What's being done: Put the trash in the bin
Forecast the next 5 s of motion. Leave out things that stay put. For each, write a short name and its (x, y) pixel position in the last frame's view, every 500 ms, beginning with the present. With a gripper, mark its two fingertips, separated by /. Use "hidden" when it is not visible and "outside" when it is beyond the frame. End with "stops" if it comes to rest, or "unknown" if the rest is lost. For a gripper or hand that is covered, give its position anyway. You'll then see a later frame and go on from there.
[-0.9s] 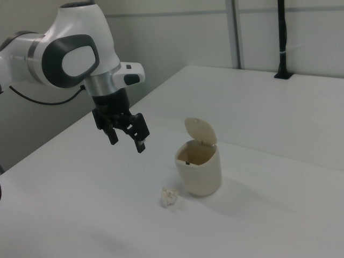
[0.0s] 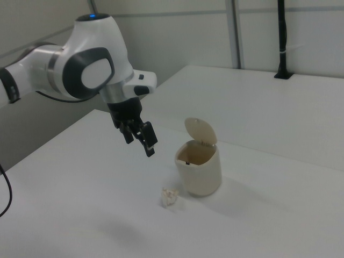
crumpled white paper: (169, 197) (169, 197) (169, 197) (169, 198) (170, 199) (165, 183) hidden hidden hidden hidden hidden
gripper: (152, 156)/(134, 144) (154, 175)/(142, 160) (169, 198)/(160, 183) (179, 203)/(168, 188) (180, 204)/(174, 195) (179, 187)/(174, 182) (176, 165)/(171, 160) (191, 147)/(185, 142) (197, 155)/(184, 143) (185, 158)/(168, 149) (162, 152)/(141, 146)

